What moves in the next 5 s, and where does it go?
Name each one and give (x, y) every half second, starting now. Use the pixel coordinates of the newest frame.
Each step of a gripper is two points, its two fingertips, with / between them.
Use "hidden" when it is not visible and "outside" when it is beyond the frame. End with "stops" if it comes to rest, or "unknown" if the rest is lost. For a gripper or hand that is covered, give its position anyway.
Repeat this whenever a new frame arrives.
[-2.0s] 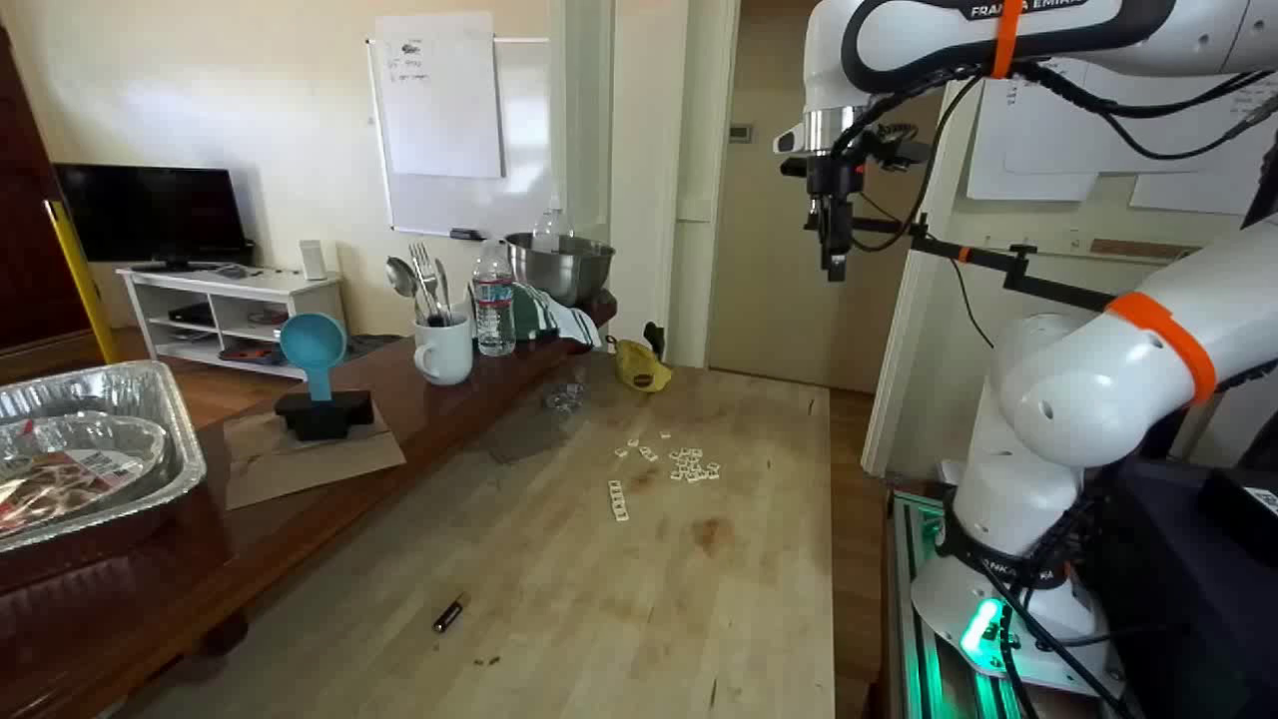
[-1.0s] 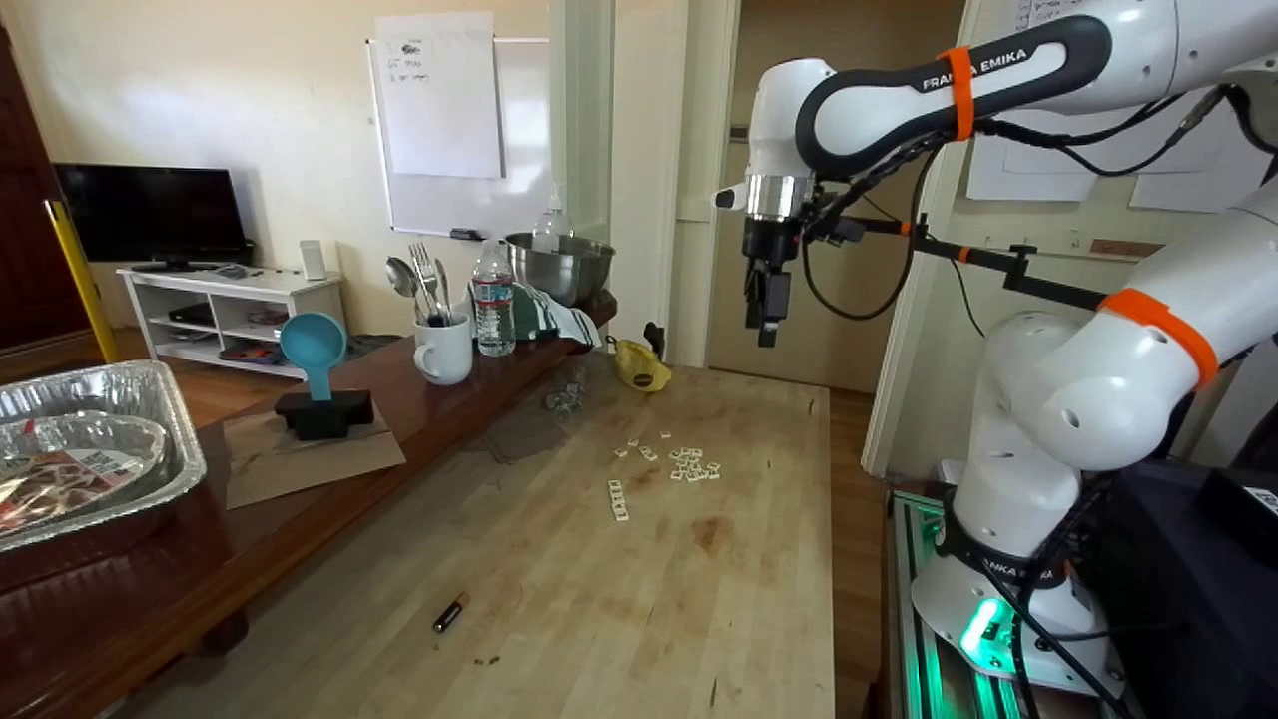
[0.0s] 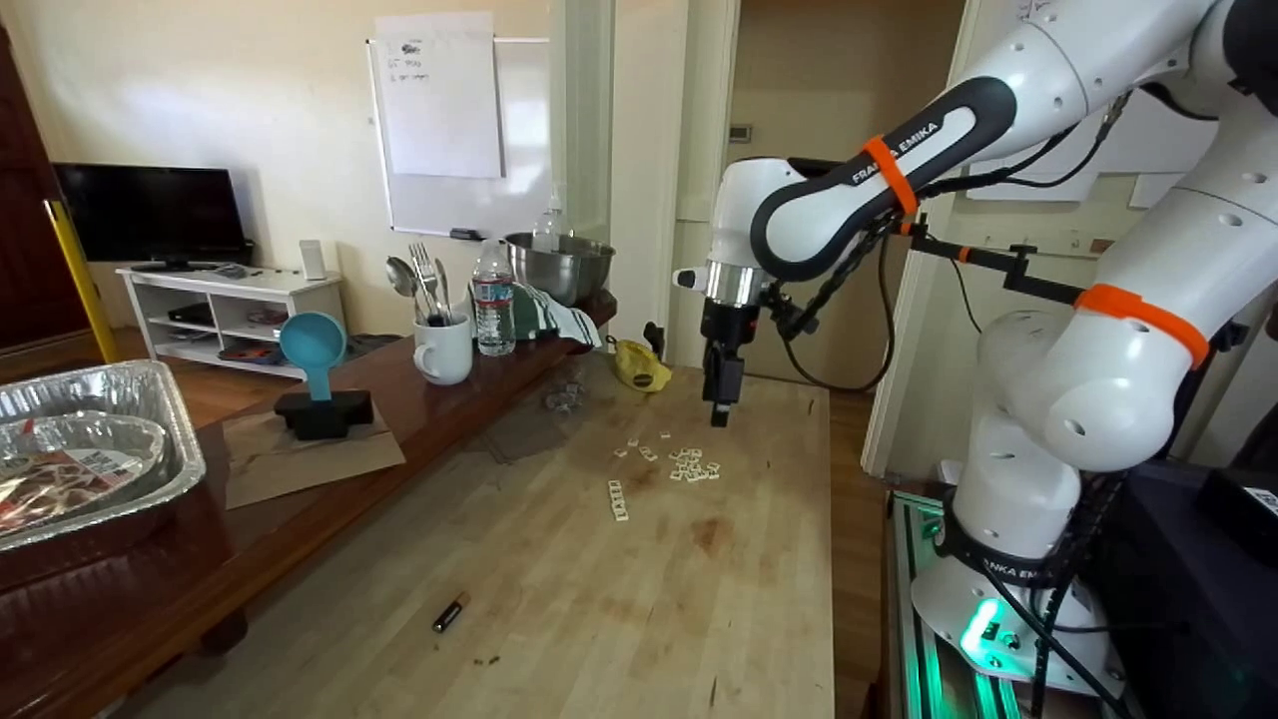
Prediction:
gripper: (709, 401)/(719, 425) (661, 440)/(664, 467) (643, 473)/(643, 485) (633, 495)/(633, 495) (627, 514)/(627, 514) (619, 521)/(619, 521) (614, 523)/(614, 524) (609, 519)/(609, 519) stops

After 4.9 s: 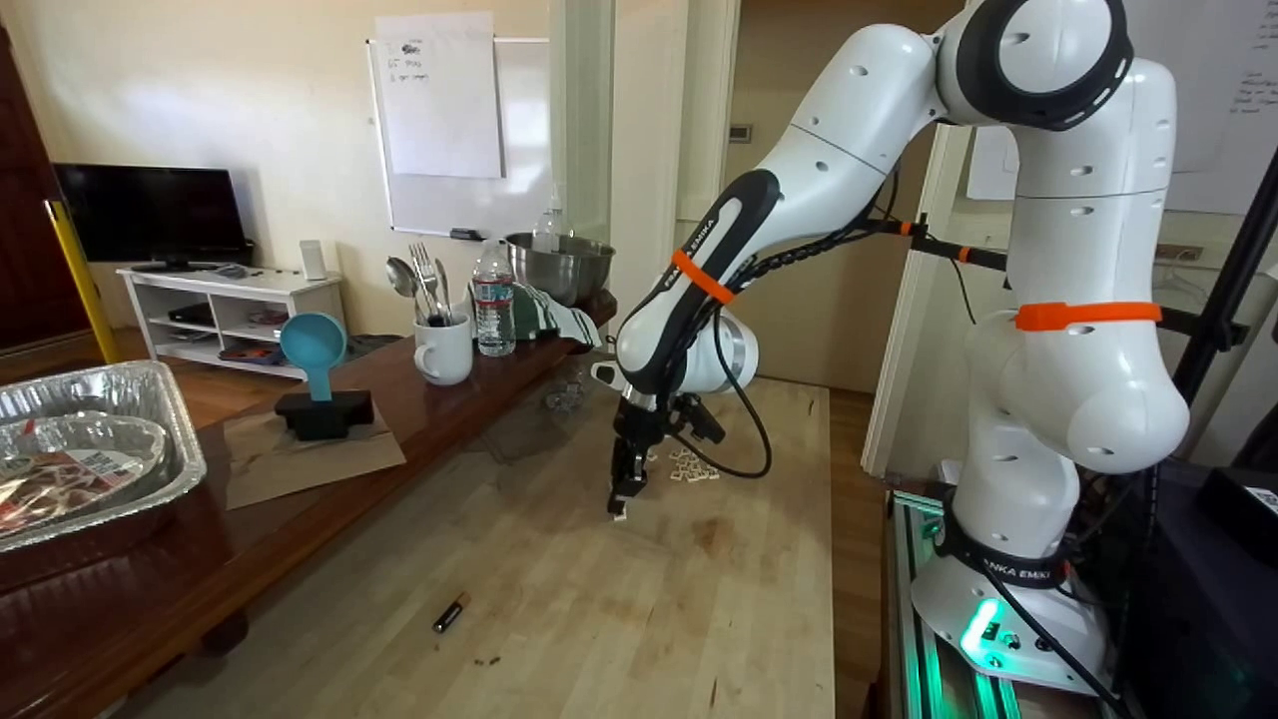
small cream letter tile: (621, 515) (621, 515) (625, 515) (658, 492) (673, 481) stops
gripper: (614, 511)/(614, 511) (620, 516)/(620, 516) (625, 516)/(625, 516) (663, 496)/(663, 496) (665, 479)/(665, 479) (633, 461)/(633, 462) (615, 452)/(615, 453) stops

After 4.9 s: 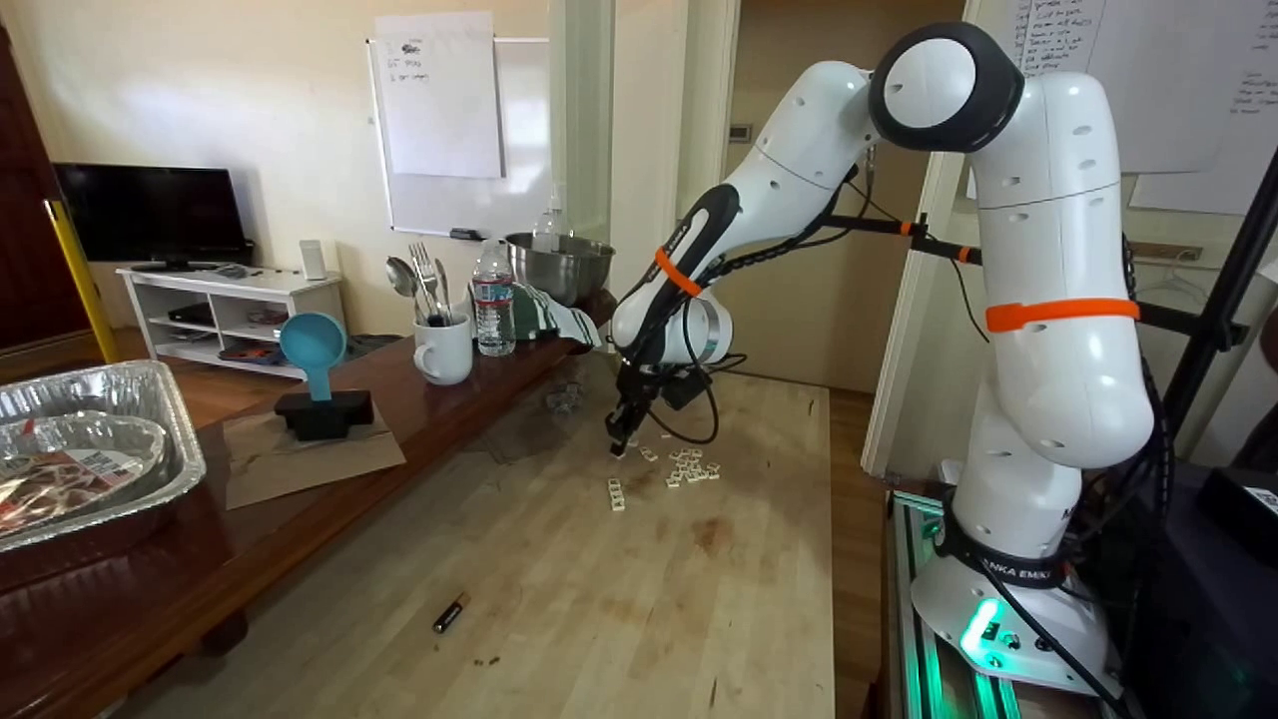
small cream letter tile: (619, 453) (599, 471) (583, 488) (585, 502) (601, 511) (615, 516) (623, 520) (631, 524) stops
gripper: (617, 453)/(617, 453) (600, 467)/(600, 467) (582, 487)/(582, 487) (582, 500)/(582, 501) (604, 510)/(604, 510) (615, 515)/(616, 515) (620, 518)/(620, 518) (628, 520)/(628, 520) (645, 523)/(646, 523) (644, 509)/(644, 510) (638, 512)/(638, 512)

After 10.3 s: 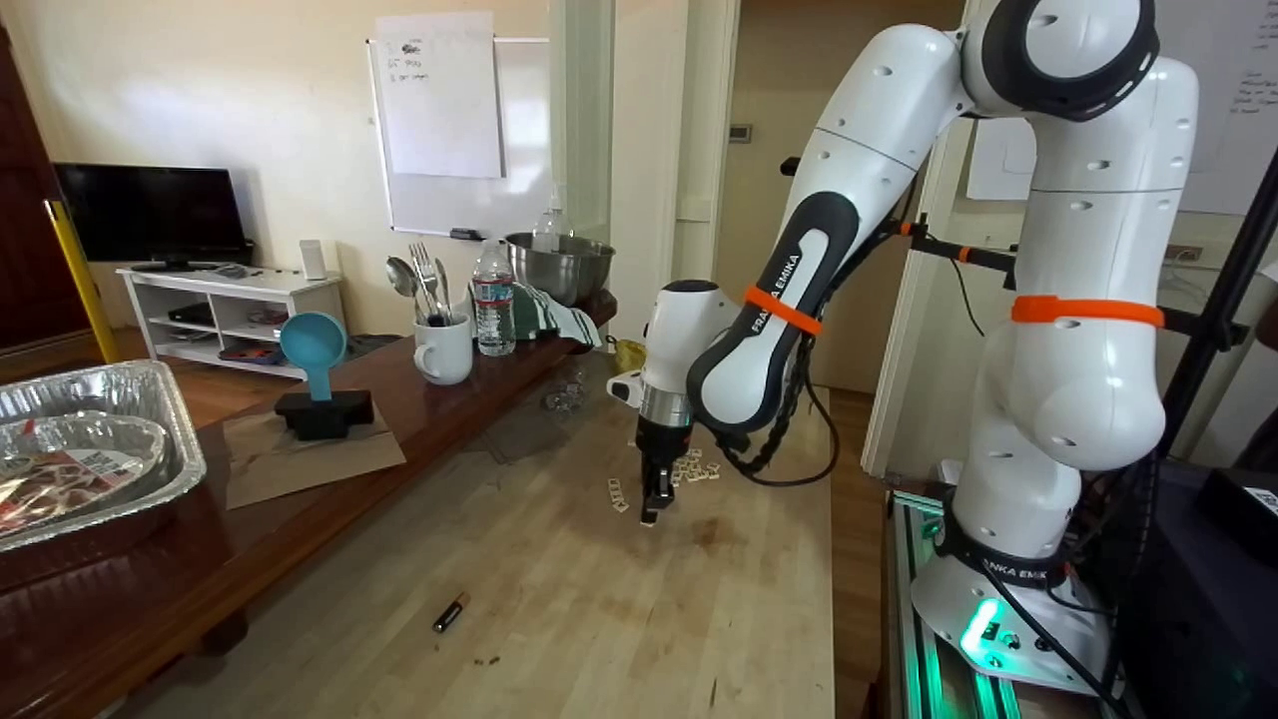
small cream letter tile: (647, 523) (639, 520) (633, 517) (628, 515) stops
gripper: (648, 519)/(648, 520) (639, 516)/(640, 517) (633, 514)/(633, 514) (628, 512)/(628, 512) stops

